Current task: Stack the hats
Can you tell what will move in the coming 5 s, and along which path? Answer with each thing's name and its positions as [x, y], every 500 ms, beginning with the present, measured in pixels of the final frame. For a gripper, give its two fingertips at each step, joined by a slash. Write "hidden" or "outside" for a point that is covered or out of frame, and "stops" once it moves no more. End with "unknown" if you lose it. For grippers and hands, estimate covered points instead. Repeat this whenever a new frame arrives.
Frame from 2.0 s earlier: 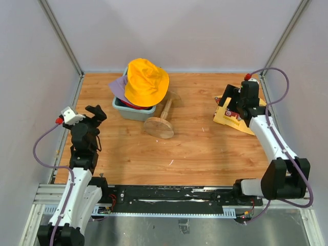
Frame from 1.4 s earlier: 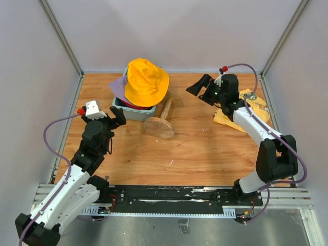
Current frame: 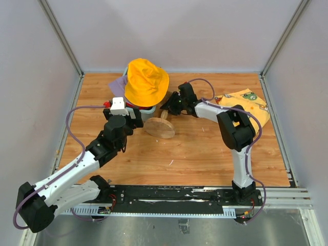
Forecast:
wooden hat stand: [163, 115] [172, 112] [186, 105] [186, 111] [192, 117] stops
robot's left gripper: [121, 112]/[139, 111] [121, 111]/[139, 110] [134, 108]/[151, 107] [136, 109]/[153, 108] [142, 112]/[159, 111] [146, 103]/[163, 100] [129, 88]/[146, 81] [116, 63]/[133, 54] [129, 68]/[145, 60] [124, 68]/[140, 61] [128, 68]/[139, 64]
robot's right gripper: [162, 108]/[165, 111] [169, 108]/[173, 110] [184, 93]/[188, 92] [184, 101]/[189, 100] [187, 119]/[203, 117] [195, 125]/[213, 124] [203, 130]/[223, 129] [200, 81]/[224, 82] [205, 85]/[227, 87] [202, 90]/[224, 92] [200, 90]/[222, 92]

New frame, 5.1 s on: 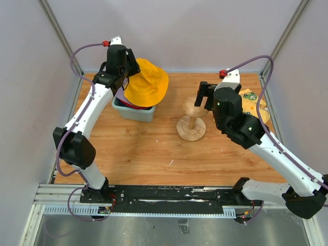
yellow bucket hat: [146, 83] [145, 80] [143, 73] [151, 71] [172, 75] [193, 99] [195, 110] [194, 114] stops
robot's left gripper: [130, 67]/[137, 65] [135, 63]/[135, 63] [136, 55]/[136, 55] [144, 49]/[144, 49] [167, 55]/[167, 55] [190, 80]/[190, 80] [199, 94]/[199, 94] [196, 98]/[198, 99] [187, 97]/[195, 98] [154, 76]/[167, 72] [126, 70]/[138, 64]
robot's right gripper: [200, 91]/[221, 92] [198, 92]/[219, 94] [199, 93]/[219, 95] [213, 89]/[234, 94] [232, 84]/[252, 93] [242, 85]/[261, 96] [241, 93]/[259, 104] [234, 95]/[251, 105] [231, 97]/[248, 106] [228, 88]/[245, 98] [220, 77]/[237, 85]

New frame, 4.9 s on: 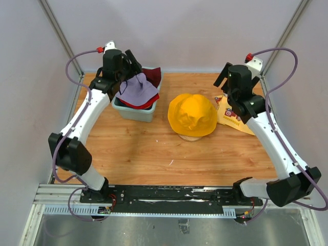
lavender bucket hat: [136, 89] [136, 89] [136, 89] [136, 89] [136, 88] [135, 79] [141, 69] [160, 56] [190, 73] [195, 90] [191, 100]
robot's left gripper: [127, 71]/[140, 65] [128, 70]/[137, 66] [128, 72]/[136, 69] [133, 71]/[133, 71] [133, 69]/[133, 69] [131, 56]/[131, 56] [138, 44]/[138, 44] [160, 29]/[160, 29] [194, 47]/[194, 47] [202, 66]/[202, 66] [199, 81]/[199, 81]
robot's right gripper: [222, 77]/[239, 86] [217, 78]/[233, 85] [214, 80]/[231, 87] [214, 81]/[230, 88] [213, 81]/[230, 88] [211, 82]/[227, 89] [211, 80]/[228, 87] [218, 76]/[236, 84] [230, 80]/[247, 90] [235, 82]/[252, 93] [234, 84]/[251, 95]

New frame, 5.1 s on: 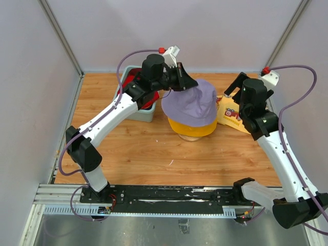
lavender bucket hat: [190, 103] [191, 108] [193, 113] [193, 113] [193, 113] [193, 113] [193, 113] [192, 113] [192, 114] [193, 116] [193, 117]
robot's left gripper: [198, 83]/[198, 83] [195, 97]/[195, 97] [189, 99]/[197, 98] [166, 96]/[175, 92] [163, 114]/[169, 109] [163, 118]/[169, 112] [167, 120]/[169, 114] [170, 116]/[170, 116] [170, 118]/[170, 118] stops
robot's right gripper: [233, 84]/[250, 95] [232, 86]/[249, 96] [232, 90]/[247, 101] [228, 98]/[238, 110] [220, 100]/[224, 112] [216, 104]/[219, 115] [215, 106]/[216, 116] [215, 110]/[215, 116] [214, 115]/[214, 115] [215, 118]/[215, 118] [215, 120]/[215, 120]

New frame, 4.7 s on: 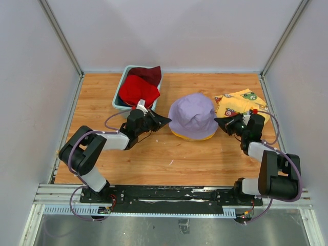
red bucket hat: [139, 91] [140, 91] [139, 91] [139, 91] [139, 91] [139, 91] [139, 91] [139, 91] [139, 91] [142, 90] [146, 79]
robot's left gripper: [171, 120]/[171, 120] [172, 120]/[172, 120] [168, 123]/[171, 120] [157, 111]/[163, 106] [124, 81]/[135, 73] [118, 89]/[129, 81] [125, 96]/[134, 89] [126, 101]/[135, 94] [132, 100]/[134, 99] [133, 89]/[133, 89] [132, 66]/[132, 66]
robot's right gripper: [215, 119]/[215, 119] [215, 119]/[215, 119] [216, 115]/[218, 122] [225, 106]/[231, 116] [240, 78]/[251, 92] [241, 78]/[255, 90] [239, 78]/[254, 88] [239, 78]/[254, 88] [239, 79]/[253, 89] [236, 78]/[251, 88] [225, 72]/[241, 80]

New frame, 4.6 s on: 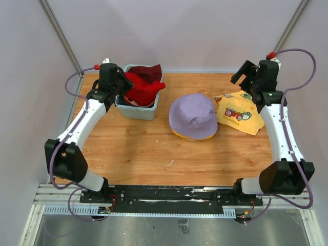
red bucket hat: [142, 89] [147, 76] [151, 63] [161, 64] [168, 67] [173, 71] [179, 79] [186, 89] [190, 96] [195, 102] [194, 106]
robot's left gripper: [133, 83]/[133, 83] [132, 62]/[132, 62] [139, 46]/[139, 46] [149, 46]/[149, 46] [160, 49]/[160, 49] [163, 51]/[163, 51] [167, 66]/[167, 66] [168, 76]/[168, 76] [170, 84]/[170, 84] [175, 91]/[175, 91] [178, 95]/[178, 95]
robot's right gripper: [233, 77]/[249, 86] [222, 70]/[238, 77] [208, 65]/[218, 76] [200, 69]/[200, 84] [195, 61]/[187, 77] [186, 61]/[178, 76] [188, 72]/[186, 78] [195, 86]/[195, 90] [198, 94]/[199, 98] [205, 96]/[206, 99] [207, 100]/[209, 105]

